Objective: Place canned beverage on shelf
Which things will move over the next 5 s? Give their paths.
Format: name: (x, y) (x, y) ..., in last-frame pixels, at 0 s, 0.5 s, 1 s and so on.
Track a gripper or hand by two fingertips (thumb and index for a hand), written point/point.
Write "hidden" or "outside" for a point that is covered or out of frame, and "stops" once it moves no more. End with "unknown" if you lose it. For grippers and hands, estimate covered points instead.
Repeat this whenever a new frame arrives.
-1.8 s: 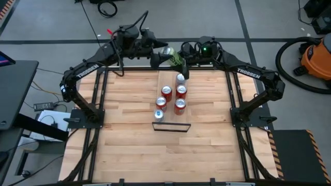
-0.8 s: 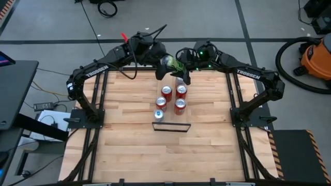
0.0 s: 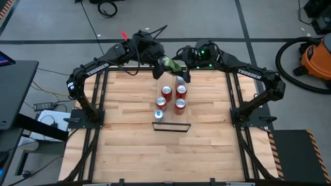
green can: (171, 65) (163, 65) (164, 75) (163, 78) stops
robot's left gripper: (169, 58)/(171, 68) (160, 59)/(164, 67) (164, 71)/(167, 78) (165, 73)/(166, 82) (166, 73)/(166, 82) (167, 74)/(167, 84) (166, 73)/(166, 83) (169, 68)/(170, 78) (164, 60)/(167, 70) (162, 60)/(165, 69) (152, 68)/(156, 76)
robot's right gripper: (171, 72)/(173, 59) (181, 71)/(184, 57) (183, 75)/(187, 62) (183, 75)/(187, 62) (183, 75)/(187, 62) (183, 75)/(187, 62) (183, 75)/(187, 62) (183, 75)/(187, 62) (186, 82)/(190, 70) (188, 82)/(193, 72) (187, 82)/(191, 73)

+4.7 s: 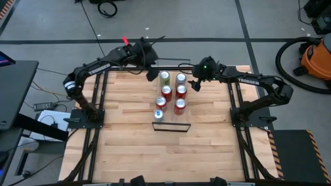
robot's left gripper: (156, 64)/(160, 72) (150, 74)/(154, 81) (151, 87)/(154, 94) (154, 97)/(157, 104) (151, 101)/(154, 108) (153, 109)/(154, 117) (154, 108)/(156, 116) (153, 108)/(155, 116) (149, 93)/(152, 100) (141, 84)/(143, 90) (133, 84)/(134, 87)
robot's right gripper: (188, 82)/(192, 72) (185, 83)/(190, 74) (186, 83)/(190, 74) (191, 81)/(195, 71) (193, 81)/(198, 71) (193, 82)/(198, 71) (191, 86)/(196, 75) (196, 82)/(201, 71) (206, 86)/(210, 78) (215, 83)/(217, 81) (217, 82)/(214, 81)

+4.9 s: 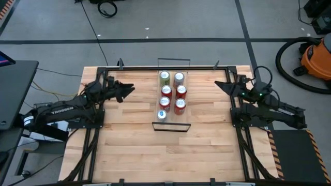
hand on the left: outside outside outside outside outside outside (1, 165)/(7, 161) (1, 156)/(9, 153) (0, 165)/(2, 157) stops
robot's left gripper: (135, 85)/(136, 89) (130, 85)/(131, 86) (132, 89)/(133, 92) (133, 94)/(133, 98) stops
robot's right gripper: (216, 82)/(215, 81) (218, 86)/(213, 83) (219, 92)/(213, 89) (215, 84)/(214, 84) (211, 94)/(212, 87) stops

